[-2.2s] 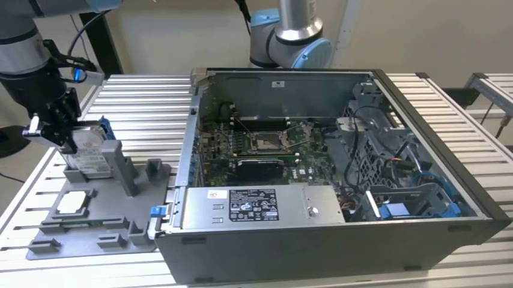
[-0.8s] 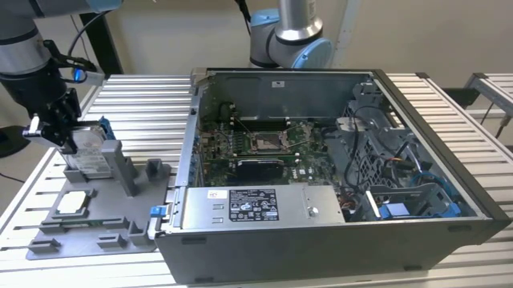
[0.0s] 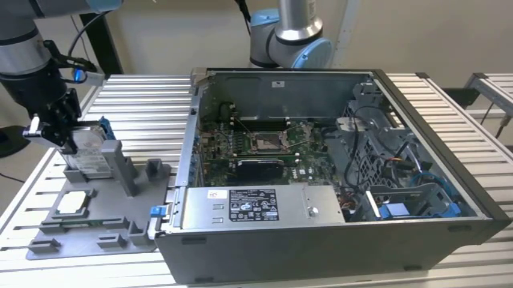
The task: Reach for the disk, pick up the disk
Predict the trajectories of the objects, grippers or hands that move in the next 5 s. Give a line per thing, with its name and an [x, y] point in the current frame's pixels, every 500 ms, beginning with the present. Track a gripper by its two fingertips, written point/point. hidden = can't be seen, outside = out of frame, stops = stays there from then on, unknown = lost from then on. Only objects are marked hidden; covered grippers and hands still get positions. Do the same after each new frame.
hard disk in blue caddy: [89, 150] [89, 150] [89, 149] [87, 147] [85, 144] [84, 142] [82, 141] [81, 139] stops
black robot gripper: [71, 153]/[75, 145] [71, 152]/[75, 144] [70, 151]/[74, 143] [68, 149]/[72, 141] [66, 148]/[70, 140] [65, 146]/[69, 138] [63, 143]/[67, 135] [62, 141]/[66, 133] [61, 140]/[65, 132] stops

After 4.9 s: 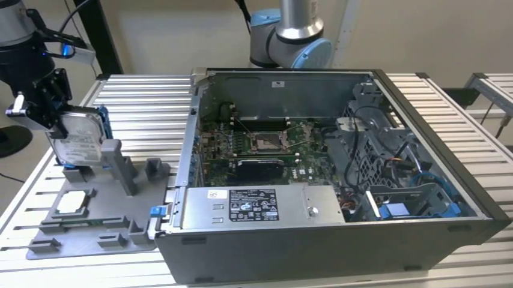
hard disk in blue caddy: [79, 137] [77, 135] [76, 133] [74, 128] [73, 122] [72, 116] [70, 110] [68, 103] [61, 90] [54, 77] [47, 64]
black robot gripper: [59, 138]/[63, 130] [58, 136]/[62, 128] [56, 134]/[61, 126] [54, 129]/[59, 121] [51, 122]/[56, 115] [48, 116]/[53, 108] [45, 109]/[51, 102] [41, 101]/[47, 94] [32, 88]/[38, 81] [23, 74]/[30, 67] [14, 60]/[22, 54]

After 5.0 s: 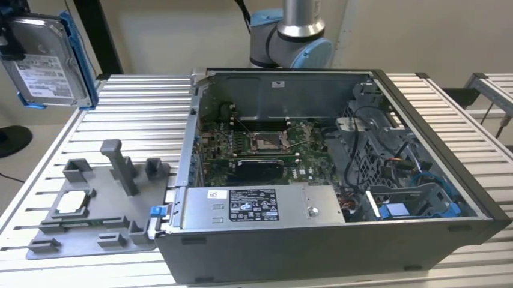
hard disk in blue caddy: [47, 64] [42, 53] [43, 46] [48, 43] [43, 34] [43, 34] [43, 33] [43, 33] [41, 28] stops
black robot gripper: [14, 60]/[22, 54] [6, 47]/[14, 41] [6, 40]/[14, 34] [10, 38]/[18, 32] [4, 26]/[12, 22] [4, 26]/[12, 22] [4, 26]/[12, 21] [3, 25]/[11, 20] [1, 20]/[9, 15] stops

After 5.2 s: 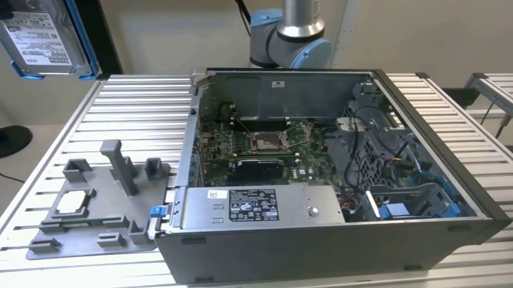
hard disk in blue caddy: [42, 27] [47, 27] [53, 27] [58, 27] [64, 27] [70, 27] [75, 27] [82, 27] [90, 27] [99, 27] [109, 27]
black robot gripper: [2, 19]/[10, 14] [8, 19]/[16, 14] [14, 19]/[22, 14] [20, 19]/[28, 14] [27, 19]/[34, 14] [33, 19]/[40, 14] [40, 19]/[46, 14] [48, 19]/[54, 14] [57, 19]/[63, 14] [67, 19]/[73, 15] [79, 20]/[85, 15]

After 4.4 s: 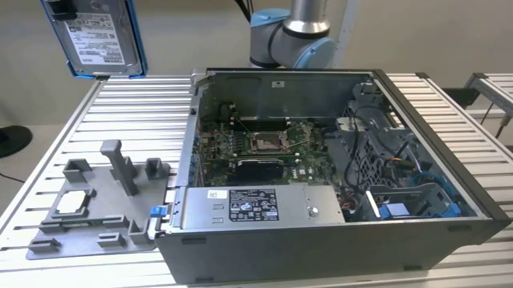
hard disk in blue caddy: [97, 27] [107, 27] [117, 27] [126, 27] [134, 27] [147, 27] [156, 27] [166, 27] [177, 27] [188, 27] [199, 27]
black robot gripper: [65, 19]/[71, 14] [77, 20]/[83, 15] [87, 20]/[93, 15] [97, 20]/[102, 15] [107, 20]/[111, 15] [121, 20]/[125, 15] [131, 20]/[135, 15] [142, 20]/[146, 15] [154, 20]/[157, 15] [165, 20]/[168, 15] [176, 20]/[179, 16]

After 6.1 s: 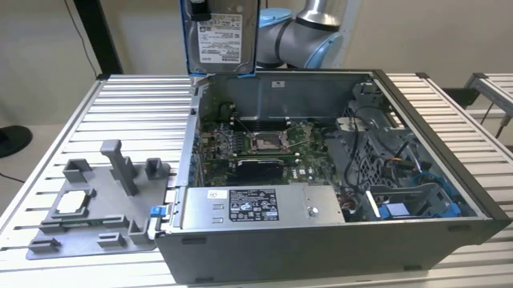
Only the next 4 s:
hard disk in blue caddy: [222, 27] [229, 27] [237, 27] [246, 27] [256, 27] [266, 27] [275, 27] [283, 27] [290, 27]
black robot gripper: [201, 21]/[203, 16] [210, 21]/[211, 16] [218, 21]/[219, 16] [228, 21]/[228, 16] [238, 21]/[239, 16] [249, 21]/[249, 16] [258, 21]/[258, 16] [268, 21]/[267, 16] [276, 21]/[275, 16]

